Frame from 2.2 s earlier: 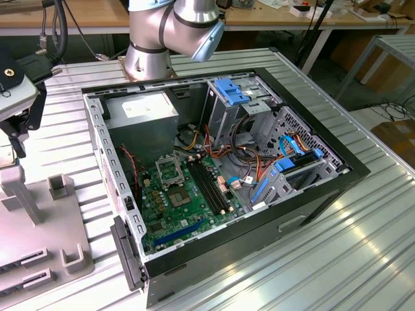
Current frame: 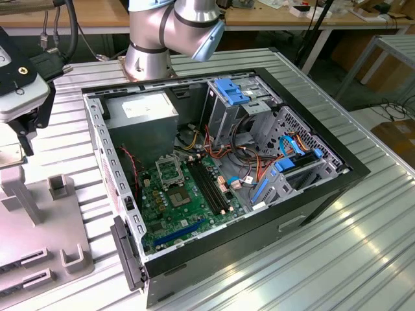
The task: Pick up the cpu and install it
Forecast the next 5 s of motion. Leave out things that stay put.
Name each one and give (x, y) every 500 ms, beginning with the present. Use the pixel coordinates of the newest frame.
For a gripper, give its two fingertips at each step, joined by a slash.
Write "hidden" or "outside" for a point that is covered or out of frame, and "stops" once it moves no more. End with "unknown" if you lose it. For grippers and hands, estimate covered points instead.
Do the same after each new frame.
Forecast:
silver square CPU chip: (7, 155) (11, 155) (14, 154) (17, 154) (21, 153) (25, 152) (29, 152) (32, 151) (36, 150) (40, 149) (44, 149)
gripper: (27, 152)/outside (30, 151)/outside (32, 150)/outside (36, 150)/outside (40, 149)/(4, 156) (43, 148)/(8, 156) (46, 148)/(11, 155) (50, 147)/(16, 154) (53, 146)/(20, 153) (57, 145)/(24, 152) (62, 144)/(29, 151)

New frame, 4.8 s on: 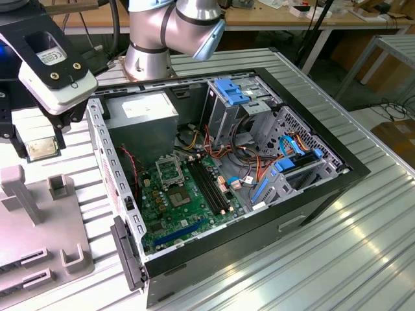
silver square CPU chip: (42, 149) (46, 149) (50, 148) (55, 147) (60, 146) (65, 146) (69, 144) (74, 144) (87, 141) (106, 137) (111, 136)
gripper: (60, 145)/(27, 152) (64, 144)/(32, 151) (67, 144)/(34, 151) (69, 144)/(37, 151) (74, 143)/(42, 150) (80, 142)/(49, 148) (84, 141)/(54, 147) (89, 140)/(59, 146) (93, 139)/(63, 145) (119, 134)/(91, 140) (124, 133)/(97, 138)

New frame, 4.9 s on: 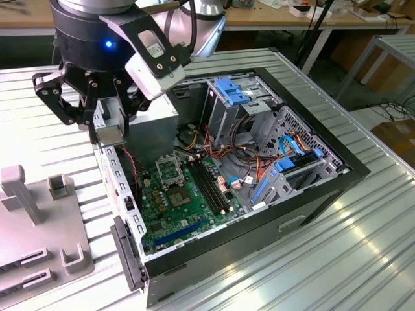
silver square CPU chip: (110, 136) (116, 135) (120, 135) (123, 135) (128, 134) (132, 134) (137, 133) (143, 132) (149, 131) (155, 130) (160, 129)
gripper: (123, 133)/(96, 139) (129, 132)/(102, 137) (132, 131)/(106, 137) (134, 132)/(108, 138) (136, 133)/(110, 139) (142, 132)/(116, 138) (148, 131)/(123, 136) (155, 129)/(131, 135) (161, 128)/(137, 133) (166, 127)/(142, 132) (170, 126)/(147, 131)

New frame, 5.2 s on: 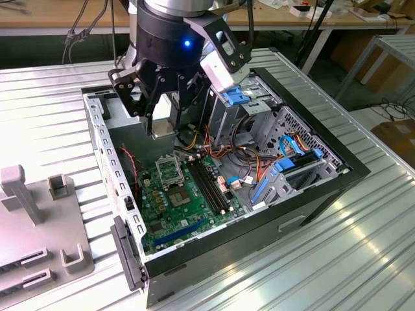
silver square CPU chip: (163, 128) (166, 128) (170, 127) (174, 127) (176, 126) (177, 126) (179, 126) (180, 127) (181, 128) stops
gripper: (172, 126)/(148, 131) (176, 125)/(153, 130) (180, 124)/(158, 129) (183, 124)/(161, 128) (184, 124)/(162, 129) (185, 124)/(163, 129) (187, 124)/(166, 129) (189, 124)/(167, 129) (190, 125)/(168, 130) stops

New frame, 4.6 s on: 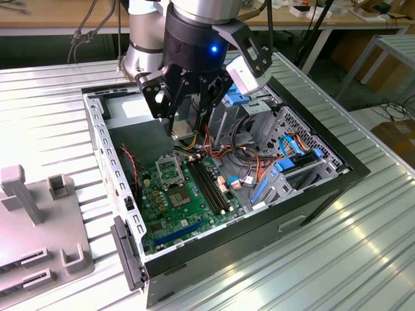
silver square CPU chip: (182, 130) (182, 130) (182, 131) (182, 133) (182, 134) (182, 134) (183, 135) (183, 137) (184, 141) (184, 144) (185, 148)
gripper: (190, 127)/(168, 132) (190, 127)/(169, 132) (190, 127)/(169, 132) (190, 130)/(169, 135) (190, 131)/(169, 136) (190, 131)/(169, 136) (190, 131)/(169, 136) (192, 135)/(171, 140) (193, 138)/(173, 143) (193, 142)/(173, 147) (192, 145)/(173, 150)

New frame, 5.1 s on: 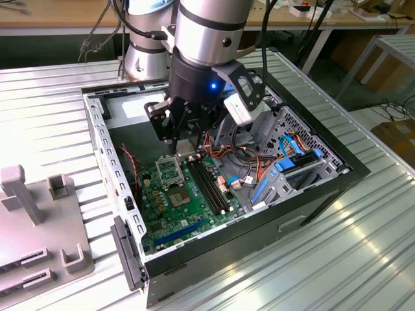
silver square CPU chip: (185, 148) (184, 152) (184, 157) (184, 161) (184, 165) (184, 170) (183, 174) (183, 177) (182, 180) stops
gripper: (192, 146)/(173, 151) (192, 151)/(173, 156) (192, 155)/(173, 160) (191, 159)/(173, 164) (191, 162)/(173, 167) (191, 168)/(173, 173) (190, 171)/(173, 176) (190, 174)/(172, 179) (189, 177)/(172, 182) (190, 181)/(173, 187) (190, 182)/(173, 187)

